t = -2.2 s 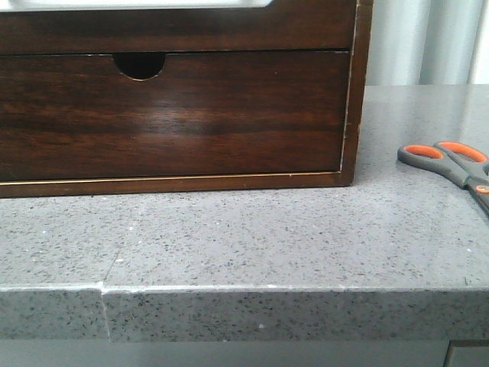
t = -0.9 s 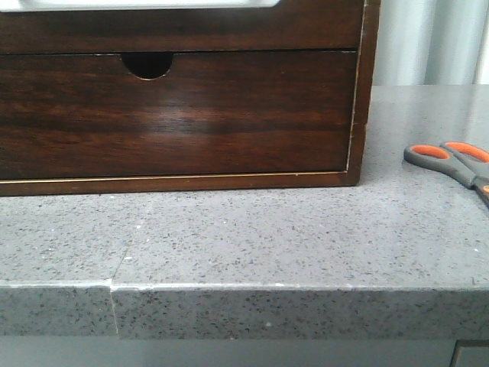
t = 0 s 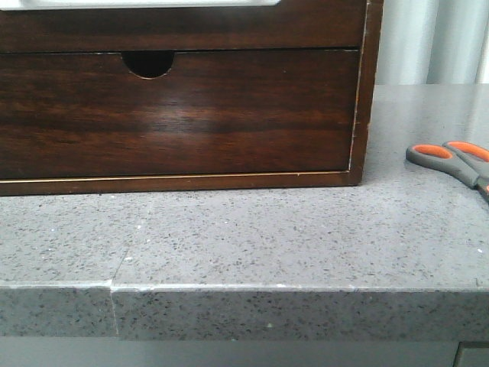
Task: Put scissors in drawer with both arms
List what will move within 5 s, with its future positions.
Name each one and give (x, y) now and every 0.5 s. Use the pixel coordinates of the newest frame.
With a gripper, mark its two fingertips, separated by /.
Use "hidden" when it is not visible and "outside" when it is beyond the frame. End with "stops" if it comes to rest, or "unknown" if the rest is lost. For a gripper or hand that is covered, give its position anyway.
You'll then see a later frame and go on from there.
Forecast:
grey and orange scissors: (470, 169) (476, 170) (479, 170) (481, 170) (478, 169) (476, 169) (471, 169) (477, 170) (486, 169) stops
wooden drawer with white handle: (164, 16) (172, 16) (175, 16) (178, 16) (177, 15) (176, 14) (180, 15) (187, 32) (207, 31) (201, 31) (196, 31)

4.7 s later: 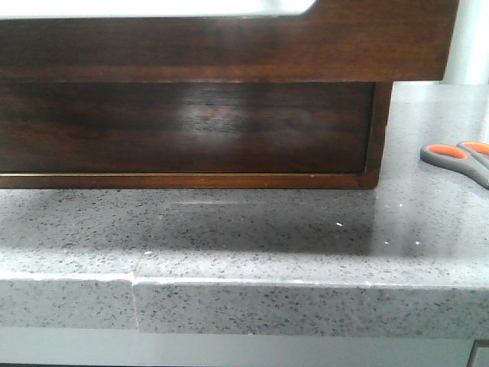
grey and orange scissors: (481, 169) (483, 169) (482, 168) (471, 164) hidden hidden hidden hidden hidden hidden hidden
right gripper: outside (471, 187)/(487, 187) (457, 187)/(487, 187) (473, 183)/(487, 182) outside outside outside outside outside outside outside

